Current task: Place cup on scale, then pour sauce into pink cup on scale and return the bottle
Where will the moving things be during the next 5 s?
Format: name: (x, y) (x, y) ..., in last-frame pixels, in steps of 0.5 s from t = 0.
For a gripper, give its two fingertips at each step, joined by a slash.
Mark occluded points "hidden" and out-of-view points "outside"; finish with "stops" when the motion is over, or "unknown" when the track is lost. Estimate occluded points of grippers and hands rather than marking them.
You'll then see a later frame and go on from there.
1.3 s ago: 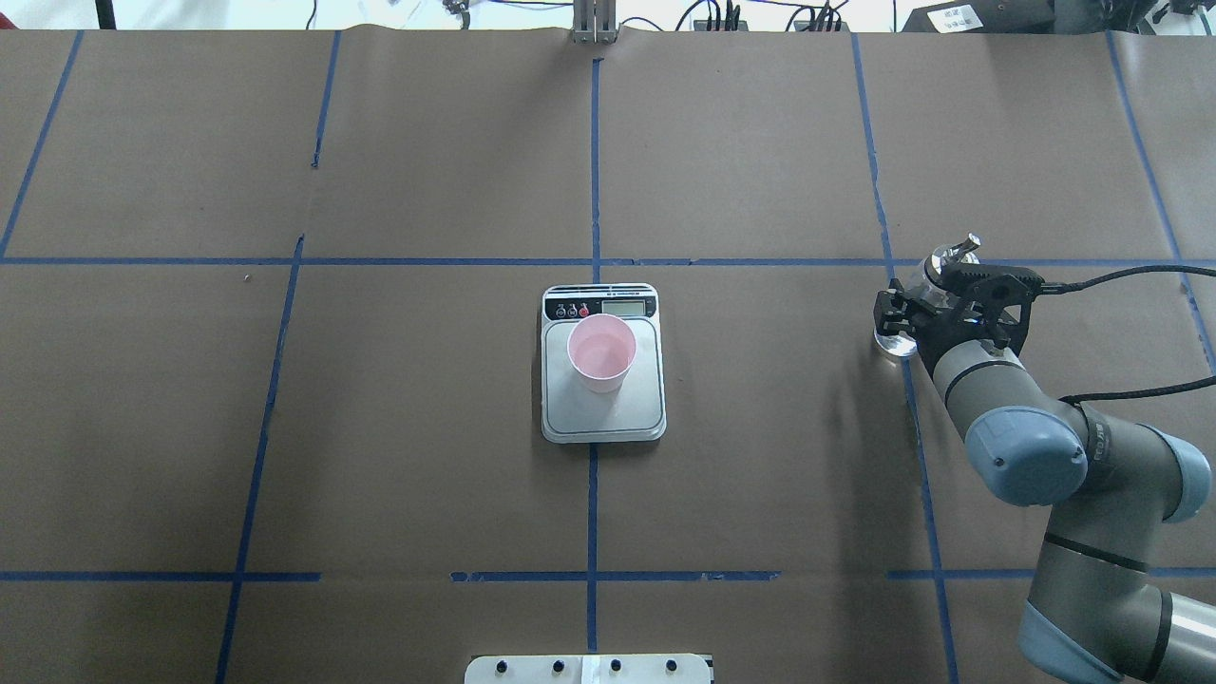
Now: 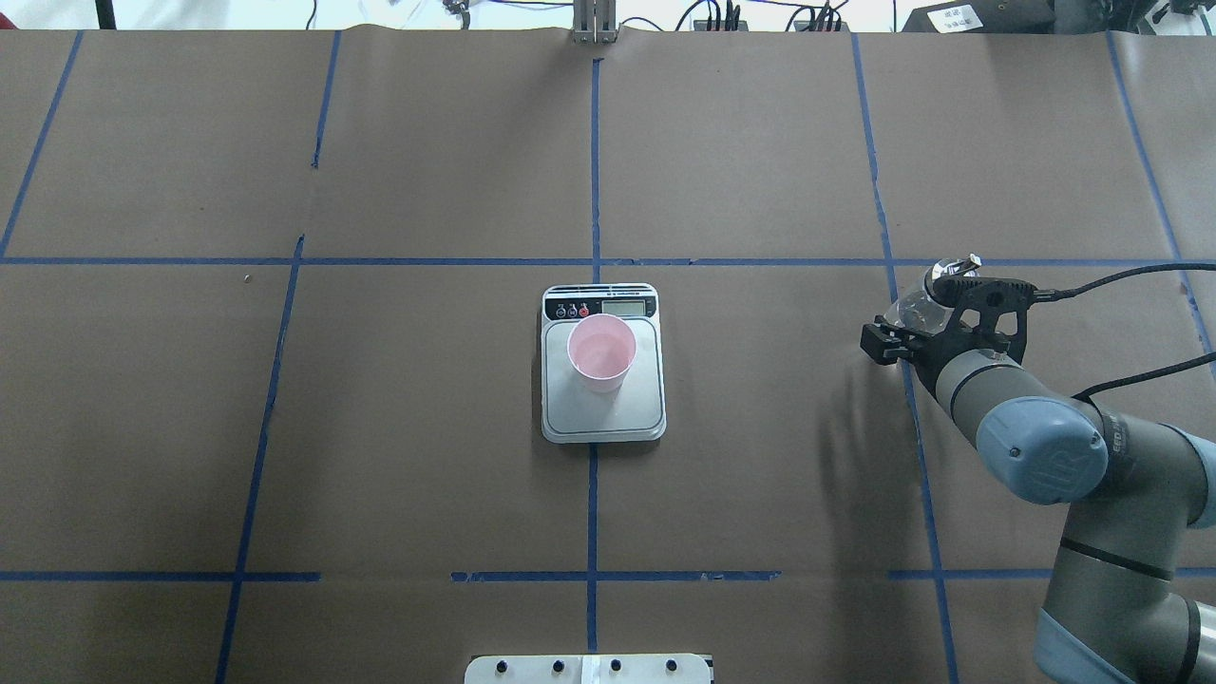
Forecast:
robot's right gripper: (879, 325)/(953, 328) (892, 373)/(971, 370) (923, 436)/(1012, 429) (959, 434)/(1052, 431) (1078, 348)/(1166, 334) outside outside outside outside outside outside

